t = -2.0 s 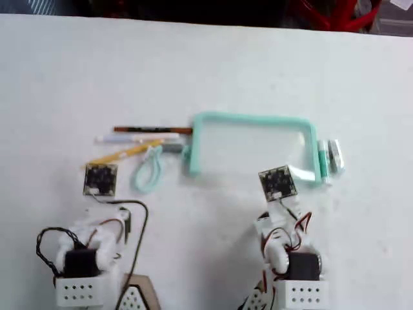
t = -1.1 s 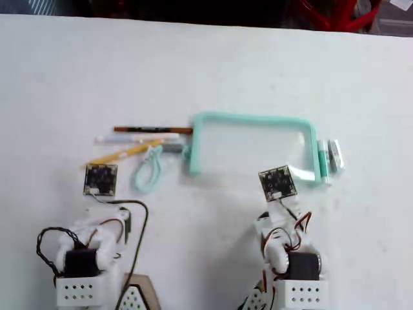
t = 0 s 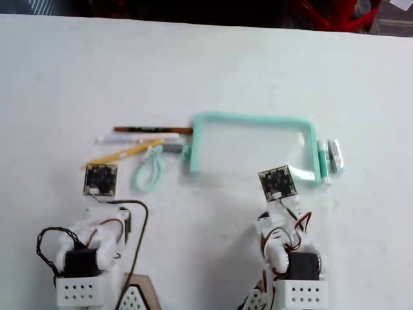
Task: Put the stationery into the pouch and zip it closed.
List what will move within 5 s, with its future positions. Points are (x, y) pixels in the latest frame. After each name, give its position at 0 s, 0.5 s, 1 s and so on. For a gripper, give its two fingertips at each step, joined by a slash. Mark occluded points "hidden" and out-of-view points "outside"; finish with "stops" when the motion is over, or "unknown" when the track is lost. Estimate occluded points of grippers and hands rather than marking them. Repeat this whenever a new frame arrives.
clear pouch with teal zipper: (254, 149) (254, 149) (254, 149) (254, 149) (254, 149) (254, 149) (254, 149) (254, 149) (254, 149) (249, 146) (237, 140)
left gripper: (111, 211)/(119, 211) (111, 211)/(119, 211) (105, 187)/(114, 187) (98, 164)/(110, 164) (88, 156)/(101, 155) (63, 162)/(74, 158) (66, 162)/(78, 158) (68, 163)/(80, 159) (68, 163)/(80, 159) (77, 162)/(92, 159) (99, 158)/(120, 158)
right gripper: (274, 211)/(282, 209) (274, 211)/(282, 209) (270, 201)/(282, 197) (266, 191)/(283, 184) (248, 179)/(271, 167) (190, 171)/(210, 159) (158, 162)/(176, 142) (165, 157)/(179, 140) (169, 155)/(178, 142) (168, 141)/(174, 132) (161, 112)/(169, 105)

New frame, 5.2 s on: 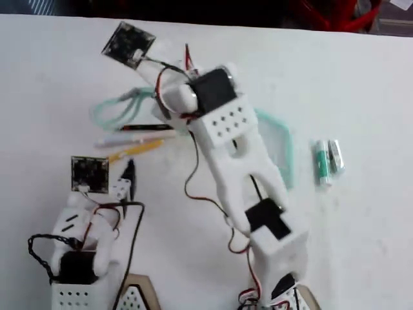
clear pouch with teal zipper: (232, 137) (232, 110) (192, 124) (194, 135) (184, 141) (181, 147) (194, 152) (200, 154) (200, 156) (202, 161) (206, 169)
left gripper: (107, 157)/(132, 158) (139, 146)/(179, 155) (153, 138)/(195, 152) (161, 132)/(201, 146) (142, 138)/(184, 150) (119, 148)/(162, 161) (111, 149)/(156, 170) (125, 139)/(171, 164) (137, 137)/(183, 162) (150, 139)/(195, 167) (164, 151)/(205, 181)
right gripper: (159, 100)/(166, 94) (172, 50)/(183, 45) (180, 28)/(196, 26) (179, 39)/(196, 37) (179, 54)/(196, 51) (189, 70)/(205, 65) (208, 82)/(221, 76) (206, 93)/(217, 87) (186, 111)/(195, 104) (175, 128)/(182, 121) (176, 145)/(182, 137)

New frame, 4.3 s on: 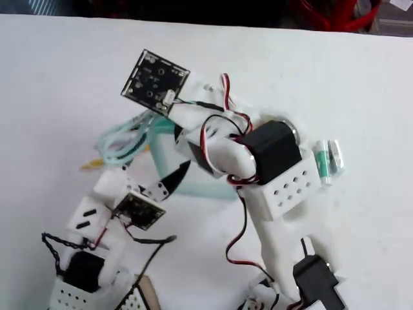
clear pouch with teal zipper: (200, 158) (204, 166) (209, 173) (209, 168) (208, 161) (211, 158) (214, 156) (216, 154) (215, 153) (212, 150) (210, 147)
left gripper: (145, 135)/(190, 161) (159, 146)/(201, 175) (173, 157)/(211, 190) (173, 159)/(200, 176) (171, 159)/(188, 160) (175, 164)/(189, 166) (179, 168)/(191, 173) (182, 172)/(193, 178) (182, 172)/(193, 177) (177, 171)/(191, 175) (175, 169)/(193, 172)
right gripper: (174, 121)/(182, 114) (175, 138)/(182, 130) (177, 155)/(181, 147) (188, 134)/(195, 126) (199, 111)/(208, 103) (193, 118)/(204, 110) (186, 124)/(199, 117) (173, 137)/(187, 129) (141, 153)/(156, 143) (146, 134)/(161, 126) (175, 116)/(189, 110)

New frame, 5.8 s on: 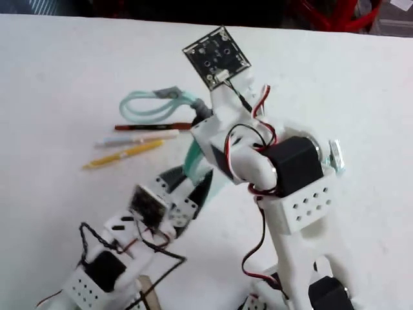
clear pouch with teal zipper: (221, 145) (224, 145) (210, 141) (208, 140) (208, 137) (209, 133) (210, 131) (212, 138) (215, 144) (213, 144) (210, 141)
green and white glue stick: (324, 163) hidden (324, 163) (324, 163) hidden hidden hidden hidden (324, 163) (298, 141) (264, 113)
left gripper: (188, 165)/(212, 169) (192, 165)/(210, 166) (179, 162)/(194, 165) (178, 161)/(193, 162) (180, 158)/(193, 159) (183, 153)/(194, 157) (186, 151)/(195, 156) (186, 157)/(197, 165) (186, 163)/(199, 173) (183, 164)/(198, 174) (178, 162)/(194, 170)
right gripper: (197, 114)/(210, 108) (200, 112)/(213, 107) (171, 127)/(201, 107) (293, 114)/(324, 109) (335, 120)/(363, 122) (324, 140)/(346, 143) (315, 156)/(333, 159) (316, 156)/(331, 159) (316, 156)/(329, 158) (284, 129)/(304, 129) (244, 98)/(270, 95)

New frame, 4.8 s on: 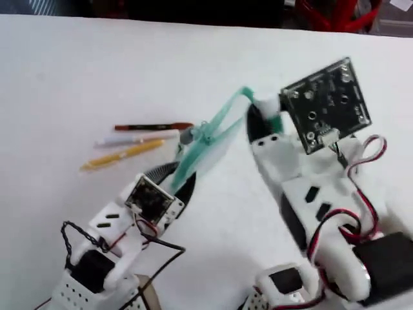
clear pouch with teal zipper: (210, 140) (209, 141) (208, 142) (202, 141) (200, 140) (197, 135) (194, 132) (204, 132) (208, 131) (200, 129) (193, 128)
green and white glue stick: (272, 119) (250, 105) (228, 91) (211, 88) (214, 86) (200, 97) (193, 103) (198, 98) (228, 101) (216, 96) (202, 117)
left gripper: (181, 162)/(196, 171) (175, 161)/(192, 169) (169, 159)/(188, 168) (165, 158)/(189, 168) (166, 154)/(189, 166) (165, 154)/(176, 166) (160, 155)/(174, 160) (174, 160)/(188, 162) (174, 157)/(187, 159) (169, 156)/(184, 158) (165, 155)/(180, 156)
right gripper: (252, 103)/(279, 99) (233, 91)/(257, 88) (213, 78)/(235, 78) (196, 78)/(218, 77) (200, 76)/(222, 76) (184, 90)/(206, 82) (173, 88)/(194, 77) (177, 84)/(197, 71) (214, 92)/(236, 88) (200, 91)/(224, 83) (247, 106)/(273, 101)

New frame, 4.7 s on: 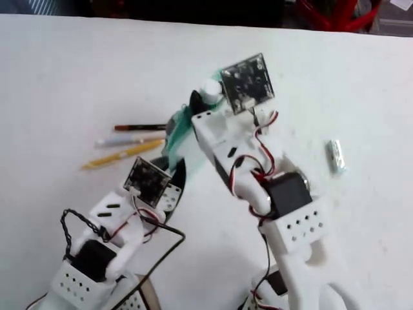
clear pouch with teal zipper: (197, 128) (190, 127) (180, 125) (178, 121) (186, 120) (186, 121) (185, 120) (185, 121) (185, 121) (184, 120) (185, 117)
green and white glue stick: (212, 94) (196, 132) (183, 157) (179, 160) hidden hidden hidden hidden hidden hidden hidden
wrapped white eraser: (336, 156) hidden hidden hidden hidden hidden (237, 51) (190, 50) (197, 64) (201, 72) hidden
left gripper: (168, 156)/(183, 158) (163, 153)/(178, 155) (155, 151)/(173, 152) (153, 148)/(177, 152) (161, 146)/(186, 153) (160, 146)/(183, 152) (159, 146)/(183, 152) (159, 146)/(183, 152) (159, 146)/(185, 153) (159, 145)/(184, 153) (160, 145)/(179, 149)
right gripper: (194, 90)/(220, 81) (283, 116)/(308, 114) (333, 141)/(356, 143) (329, 154)/(347, 156) (327, 139)/(340, 141) (302, 98)/(318, 98) (223, 49)/(244, 47) (179, 46)/(198, 44) (183, 61)/(205, 57) (190, 69)/(222, 61) (217, 78)/(258, 69)

